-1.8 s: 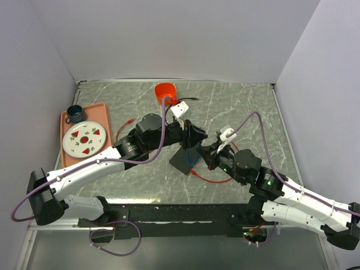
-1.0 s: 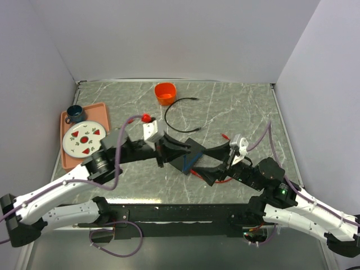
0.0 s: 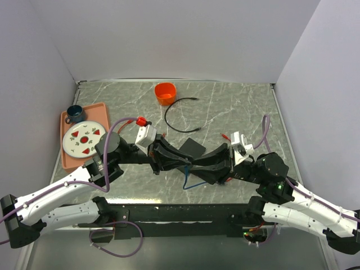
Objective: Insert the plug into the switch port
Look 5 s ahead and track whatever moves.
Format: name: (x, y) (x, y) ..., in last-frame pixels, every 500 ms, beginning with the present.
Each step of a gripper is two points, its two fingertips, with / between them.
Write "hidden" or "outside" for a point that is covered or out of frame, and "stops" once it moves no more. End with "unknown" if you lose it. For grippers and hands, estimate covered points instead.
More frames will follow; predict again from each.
blue ethernet cable: (201, 178) (202, 176) (203, 175) (208, 175) (214, 177) (217, 177) (218, 172) (226, 171) (230, 175) (229, 178) (229, 180)
robot's left gripper: (191, 160)/(191, 161) (190, 158)/(190, 159) (171, 129)/(179, 149) (169, 130)/(181, 147) (165, 132)/(178, 148) (166, 133)/(179, 149) (164, 129)/(179, 141) (162, 127)/(177, 132) (169, 137)/(182, 141) (171, 145)/(184, 148) (177, 145)/(186, 148)
robot's right gripper: (186, 168)/(187, 161) (182, 163)/(182, 163) (182, 161)/(183, 160) (185, 163)/(186, 162) (189, 185)/(189, 183) (196, 195)/(195, 193) (191, 168)/(191, 167) (207, 153)/(208, 153) (204, 166)/(205, 166) (200, 172)/(201, 171) (199, 169)/(201, 168)

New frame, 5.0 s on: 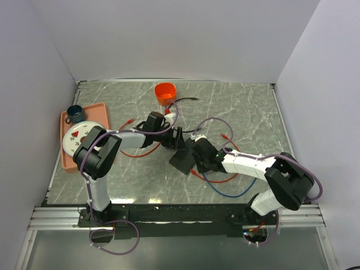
robot's left gripper: (177, 145)/(187, 148) (178, 144)/(188, 147) (179, 144)/(189, 147) (171, 139)/(182, 141) (173, 134)/(183, 137) (192, 153)/(199, 157) (201, 157)/(201, 157) (201, 155)/(201, 155) (202, 154)/(202, 154) (202, 154)/(202, 154) (197, 153)/(205, 156)
robot's right gripper: (199, 169)/(201, 168) (198, 169)/(199, 168) (196, 169)/(197, 168) (195, 168)/(196, 168) (196, 165)/(197, 164) (198, 163)/(199, 162) (199, 162)/(200, 162) (199, 164)/(205, 160) (199, 162)/(203, 160) (199, 162)/(205, 159) (201, 161)/(201, 161)

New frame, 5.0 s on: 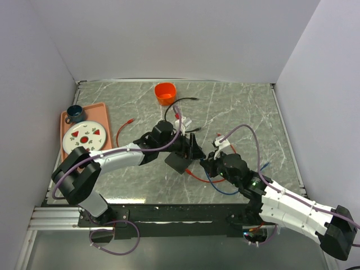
blue ethernet cable: (233, 178) (231, 181) (230, 182) (229, 181) (228, 181) stops
robot's left gripper: (195, 152)/(204, 155) (169, 140)/(183, 142) (174, 148)/(184, 150) (178, 147)/(188, 150) (178, 147)/(188, 150) (179, 147)/(189, 150) (179, 146)/(189, 149) stops
robot's right gripper: (202, 162)/(202, 162) (200, 170)/(200, 170) (197, 173)/(197, 173) (195, 171)/(195, 171) (196, 171)/(196, 171) (196, 171)/(196, 171) (195, 171)/(195, 171) stops

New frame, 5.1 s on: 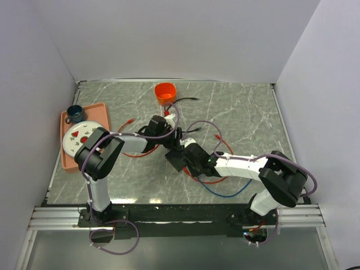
black network switch: (182, 153) (181, 154) (180, 155) (180, 156) (180, 156) (181, 156) (183, 155) (182, 157) (177, 159) stops
blue ethernet cable: (226, 180) (225, 180) (225, 179) (225, 179) (225, 179) (225, 179) (226, 179) (225, 176) (223, 166) (218, 161) (218, 161)
red ethernet cable: (213, 161) (211, 162) (211, 162) (211, 162) (211, 162) (212, 161) (212, 161) (212, 160) (210, 156) stops
robot's left gripper: (179, 145)/(187, 147) (179, 146)/(186, 148) (177, 149)/(184, 150) (177, 149)/(185, 149) (177, 149)/(184, 150) (177, 150)/(185, 151) (181, 149)/(189, 149) (178, 152)/(190, 153) (169, 155)/(185, 156) (163, 144)/(178, 146) (155, 141)/(168, 142)
robot's right gripper: (192, 171)/(192, 171) (191, 170)/(191, 170) (192, 170)/(192, 170) (192, 170)/(192, 170) (192, 169)/(192, 169) (192, 169)/(192, 169) (193, 170)/(193, 170) (194, 171)/(195, 170) (187, 167)/(192, 164) (182, 161)/(191, 157) (183, 155)/(194, 150)

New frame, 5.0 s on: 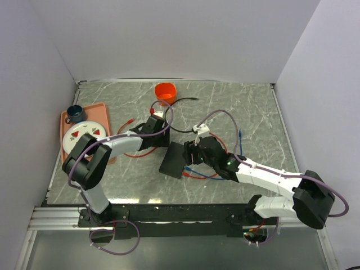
red ethernet cable: (138, 141) (138, 141) (139, 149) (155, 158) (159, 159) (159, 159) (160, 158) (157, 157) (157, 165) (162, 169) (163, 169)
robot's left gripper: (155, 141)/(168, 142) (161, 138)/(161, 138) (161, 145)/(161, 145) (172, 149)/(173, 149) (175, 147)/(186, 149) (181, 147)/(187, 149) (187, 150)/(187, 150) (177, 141)/(177, 141) (170, 155)/(170, 155) (168, 156)/(168, 156) (167, 156)/(167, 157)
robot's right gripper: (183, 155)/(195, 150) (186, 155)/(198, 150) (180, 157)/(195, 150) (180, 155)/(192, 149) (199, 154)/(212, 152) (203, 156)/(217, 155) (202, 157)/(216, 156) (187, 165)/(197, 155) (178, 168)/(181, 154) (171, 166)/(172, 157) (167, 165)/(168, 159)

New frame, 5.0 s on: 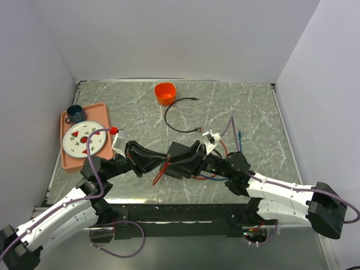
red ethernet cable: (163, 169) (162, 170) (162, 170) (192, 158) (229, 150) (230, 160) (219, 160) (218, 160) (217, 156) stops
robot's left gripper: (167, 157)/(167, 157) (167, 157)/(167, 157) (167, 154)/(167, 159) (158, 142)/(165, 155) (155, 142)/(170, 146) (153, 142)/(168, 143) (156, 145)/(170, 146) (160, 148)/(171, 149) (163, 148)/(173, 149) stops
robot's right gripper: (167, 165)/(168, 159) (165, 163)/(165, 160) (165, 162)/(165, 162) (192, 149)/(192, 149) (222, 136)/(222, 136) (201, 157)/(201, 157) (194, 166)/(194, 166) (194, 167)/(194, 167) (195, 162)/(195, 162) stops

